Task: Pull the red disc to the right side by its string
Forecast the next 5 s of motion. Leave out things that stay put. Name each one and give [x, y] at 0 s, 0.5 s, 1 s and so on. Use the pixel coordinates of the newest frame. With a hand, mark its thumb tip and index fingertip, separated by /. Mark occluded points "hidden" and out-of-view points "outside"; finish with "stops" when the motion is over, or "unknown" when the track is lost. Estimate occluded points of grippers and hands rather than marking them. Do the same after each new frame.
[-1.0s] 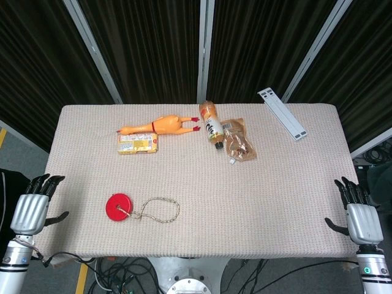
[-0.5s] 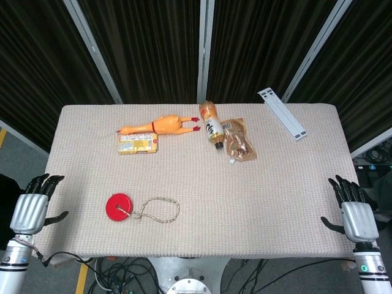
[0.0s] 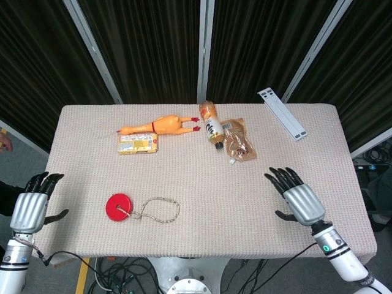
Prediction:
red disc: [119, 207] [119, 207] [119, 207] [119, 207] [119, 207] [119, 207] [119, 207] [121, 207] [140, 206] [203, 200] [255, 196]
braided string loop: [154, 210] [154, 210] [154, 210] [154, 210] [154, 210] [156, 210] [158, 210] [160, 207] [178, 199] [243, 194] [299, 189]
left robot hand: [68, 210]/[64, 175] [62, 211]/[56, 176] [57, 211]/[49, 176] [53, 210]/[44, 175] [52, 211]/[43, 175] [52, 211]/[43, 176] [51, 211]/[43, 176] [52, 211]/[43, 176] [53, 211]/[44, 176] [56, 211]/[49, 177] [59, 212]/[52, 177]
right robot hand: [275, 211]/[265, 174] [231, 216]/[208, 188] [203, 222]/[177, 201] [193, 227]/[167, 209] [192, 227]/[167, 210] [192, 224]/[168, 207] [194, 221]/[170, 203] [189, 209]/[183, 202] [207, 195]/[200, 186] [276, 190]/[270, 182] [333, 185]/[328, 177]

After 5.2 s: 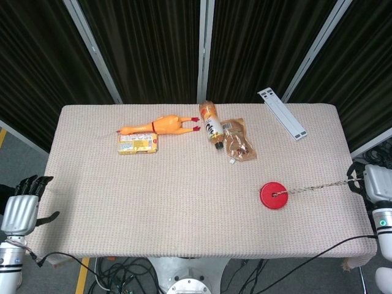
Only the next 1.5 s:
braided string loop: [318, 187] [293, 183] [273, 192] [272, 193]
right robot hand: [353, 182]/[348, 175] [296, 174]/[292, 165] [265, 194]/[258, 160] [290, 204]/[288, 163]

